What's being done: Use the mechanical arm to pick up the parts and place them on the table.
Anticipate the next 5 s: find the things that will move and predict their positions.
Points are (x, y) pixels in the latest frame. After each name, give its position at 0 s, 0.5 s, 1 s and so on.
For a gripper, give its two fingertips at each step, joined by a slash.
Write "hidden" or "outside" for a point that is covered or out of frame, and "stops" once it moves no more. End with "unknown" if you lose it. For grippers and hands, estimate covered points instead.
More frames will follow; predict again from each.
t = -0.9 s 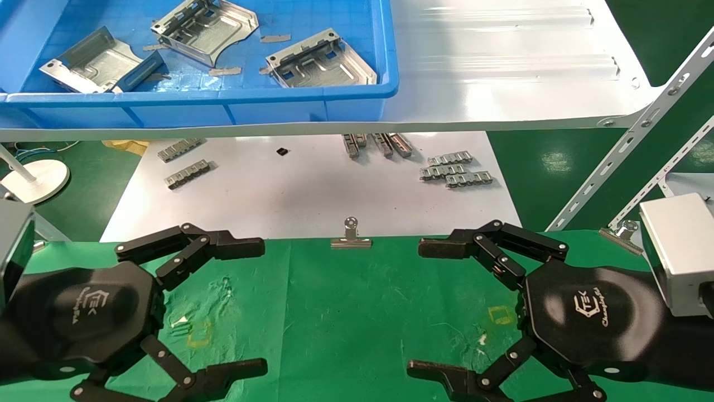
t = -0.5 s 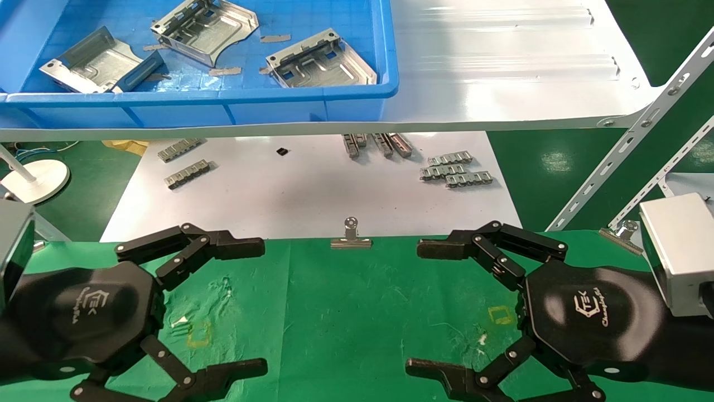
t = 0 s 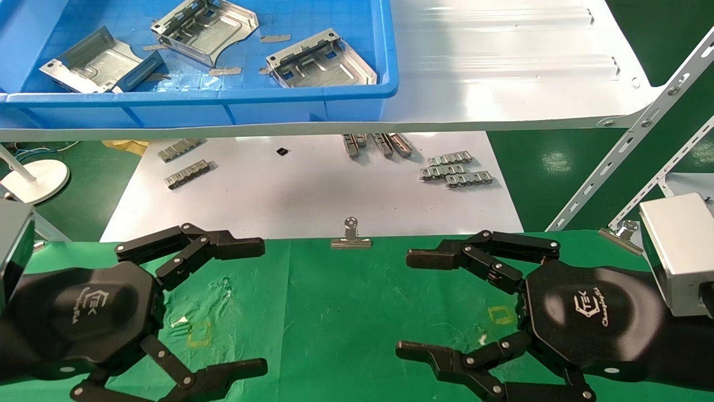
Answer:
silver sheet-metal bracket: (206, 29) (206, 29) (206, 29) (206, 29) (206, 29) (209, 30) (212, 32) (221, 37) (235, 56) (233, 121) (207, 252)
robot's left gripper: (261, 350)/(259, 254) (261, 351)/(259, 254) (260, 275)/(251, 194) (251, 41)/outside outside (188, 0)/outside (197, 14)/outside (202, 15)/(193, 10) outside (203, 72)/(201, 61) (199, 249)/(201, 240)
robot's right gripper: (406, 356)/(410, 259) (396, 327)/(399, 280) (394, 308)/(395, 296) (394, 305)/(394, 299) (394, 305)/(394, 299) (394, 305)/(394, 299) (394, 305)/(394, 299) (394, 305)/(394, 299) (394, 305)/(394, 299) (395, 315)/(396, 289) (400, 342)/(404, 268)

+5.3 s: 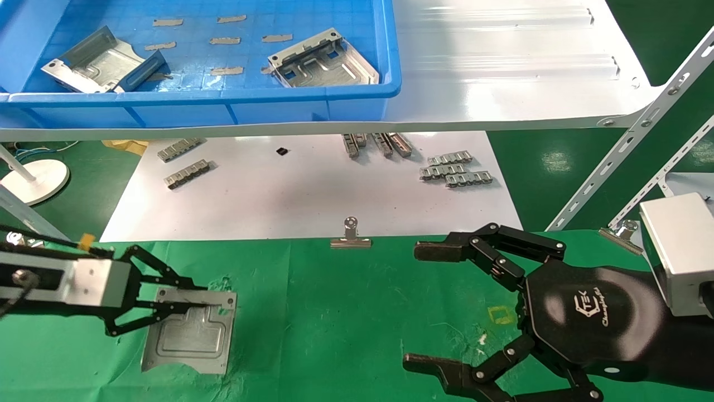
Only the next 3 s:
robot's left gripper: (198, 282)/(199, 274) (203, 282)/(204, 271) (210, 271)/(207, 245) (218, 279)/(213, 235) (239, 281)/(231, 227) (253, 288)/(245, 225) (260, 314)/(254, 236)
robot's right gripper: (407, 359)/(411, 257) (415, 371)/(418, 250) stops

